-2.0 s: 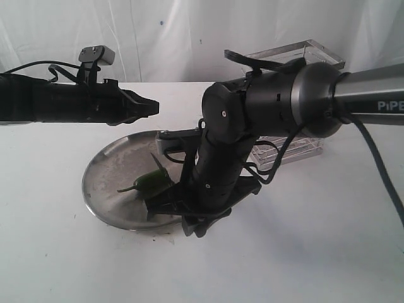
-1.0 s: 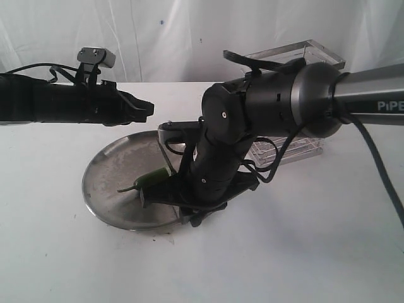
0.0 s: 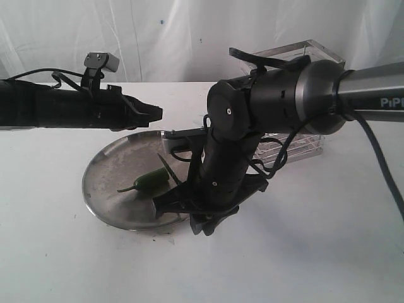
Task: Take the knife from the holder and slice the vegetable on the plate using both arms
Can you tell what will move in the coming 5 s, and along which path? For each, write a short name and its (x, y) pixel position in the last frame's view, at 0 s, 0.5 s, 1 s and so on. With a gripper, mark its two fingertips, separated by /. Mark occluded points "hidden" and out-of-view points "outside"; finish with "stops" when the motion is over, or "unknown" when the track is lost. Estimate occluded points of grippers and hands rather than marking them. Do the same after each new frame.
knife: (182, 190) (182, 190) (179, 191) (176, 193) (174, 193) (177, 187) (177, 187) (177, 187) (174, 191) (177, 195) (179, 199)
robot's left gripper: (159, 114)/(160, 114) (163, 130)/(164, 130) (163, 136)/(164, 136) (163, 139)/(164, 139) (163, 139)/(164, 139) (164, 144)/(165, 144) (165, 145)/(166, 145) (163, 145)/(164, 145) (162, 157)/(164, 157) (166, 166)/(167, 167) (167, 160)/(168, 160)
robot's right gripper: (192, 232)/(204, 229) (192, 233)/(204, 229) (185, 230)/(197, 227) (182, 235)/(194, 231) (179, 239)/(191, 236) (180, 227)/(192, 225) (180, 228)/(191, 225) (179, 228)/(191, 225) (180, 232)/(192, 230) (182, 238)/(194, 235) (186, 246)/(198, 242)

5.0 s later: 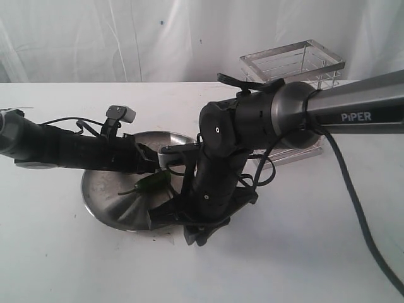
knife: (179, 199) (180, 201) (186, 210) (189, 212) (186, 204) (180, 178) (178, 206) (179, 210) (183, 206) (186, 211) (186, 212)
green cucumber: (151, 183) (151, 184) (153, 191) (154, 196) (152, 195) (157, 203) (154, 200) stops
robot's left gripper: (167, 160)/(168, 160) (160, 162)/(161, 162) (159, 175)/(161, 175) (164, 181)/(165, 181) (161, 134)/(162, 134) (141, 113)/(142, 112) (129, 130)/(131, 130) (152, 132)/(153, 132) (155, 138)/(157, 137) (156, 145)/(158, 145) (156, 145)/(158, 145)
robot's right gripper: (186, 246)/(198, 242) (187, 247)/(198, 243) (199, 256)/(211, 251) (212, 267)/(224, 261) (199, 246)/(210, 240) (195, 227)/(206, 222) (199, 261)/(212, 256) (190, 264)/(203, 258) (198, 255)/(211, 250) (201, 263)/(213, 257) (200, 265)/(212, 259)

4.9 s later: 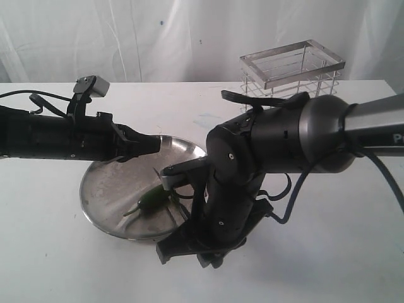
robot's left gripper: (156, 145)/(158, 145) (156, 145)/(158, 145) (157, 153)/(158, 153) (157, 154)/(158, 154) (157, 154)/(159, 154) (158, 165)/(159, 165) (156, 187)/(157, 187) (149, 171)/(150, 171) (157, 139)/(158, 139) (172, 165)/(173, 165) (166, 179)/(168, 179)
robot's right gripper: (201, 266)/(212, 260) (197, 261)/(208, 255) (199, 265)/(211, 259) (196, 268)/(208, 262) (195, 270)/(206, 265) stops

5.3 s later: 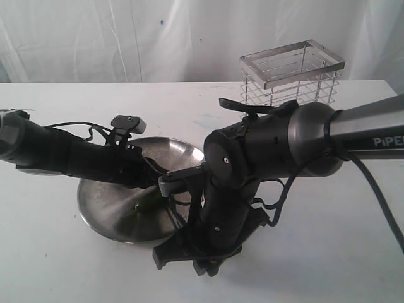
knife: (181, 218) (181, 223) (182, 227) (185, 231) (192, 234) (198, 238) stops
green cucumber: (151, 203) (150, 206) (149, 209) (151, 212) (156, 216) (160, 220) stops
round metal plate: (144, 189) (143, 192) (141, 194) (141, 197) (142, 199) (144, 202) stops
robot's left gripper: (166, 176)/(167, 176) (164, 164)/(165, 165) (154, 190)/(156, 191) (150, 196)/(152, 197) (146, 174)/(148, 174) (161, 165)/(163, 166) (162, 181)/(164, 181) (165, 183)/(166, 183) (165, 187)/(166, 187) (163, 190)/(165, 190) (166, 188)/(167, 188)
robot's right gripper: (197, 275)/(209, 270) (197, 276)/(209, 270) (200, 280)/(212, 274) (217, 298)/(230, 290) (225, 301)/(238, 294) (223, 298)/(235, 290) (223, 298)/(235, 290) (223, 298)/(235, 290) (222, 299)/(234, 291) (220, 298)/(233, 291) (219, 296)/(232, 289)

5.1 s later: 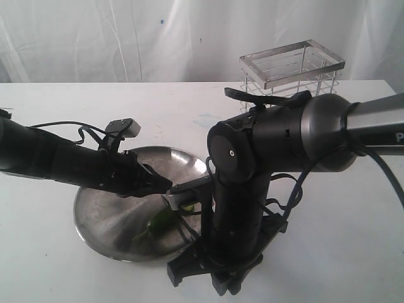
knife: (198, 238) (198, 239) (200, 241) (202, 248) (207, 255) (213, 252) (213, 250) (212, 248) (211, 247) (210, 244) (209, 244)
green cucumber: (162, 222) (164, 221) (164, 222) (163, 226) (162, 232) (171, 229) (172, 229) (172, 228) (173, 227) stops
cucumber slice: (187, 207) (189, 207) (189, 209) (188, 213) hidden hidden hidden hidden hidden (194, 215) hidden
robot's left gripper: (167, 186)/(169, 186) (166, 192)/(168, 192) (168, 197)/(169, 198) (169, 200)/(171, 201) (168, 213)/(170, 213) (176, 187)/(178, 187) (174, 205)/(175, 205) (185, 188)/(187, 188) (194, 200)/(196, 200) (190, 195)/(192, 194) (197, 195)/(198, 194)
robot's right gripper: (219, 296)/(232, 289) (217, 295)/(229, 288) (220, 299)/(233, 292) outside/(235, 297) outside outside outside outside/(249, 299) outside/(249, 299) outside/(248, 297) (232, 302)/(245, 294)

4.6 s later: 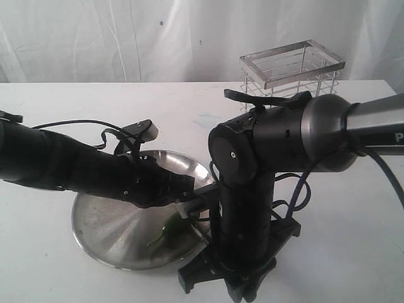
knife: (210, 244) (208, 243) (207, 244) (206, 243) (207, 243) (213, 251) (208, 252) (194, 256) (190, 256) (189, 254) (188, 252)
green cucumber: (174, 225) (174, 225) (173, 225) (171, 226) (171, 227) (171, 229) (167, 231) (157, 236) (155, 236) stops
robot's left gripper: (184, 193)/(186, 193) (197, 195)/(199, 194) (179, 195)/(181, 195) (178, 196)/(180, 196) (181, 198)/(182, 198) (182, 201)/(183, 201) (185, 195)/(186, 195) (174, 187)/(176, 188) (165, 205)/(167, 205) (170, 214)/(172, 213) (174, 211)/(176, 211)
robot's right gripper: outside/(248, 297) (232, 302)/(245, 295) (232, 302)/(244, 295) (230, 302)/(243, 294) (229, 301)/(242, 293) outside outside outside outside outside outside

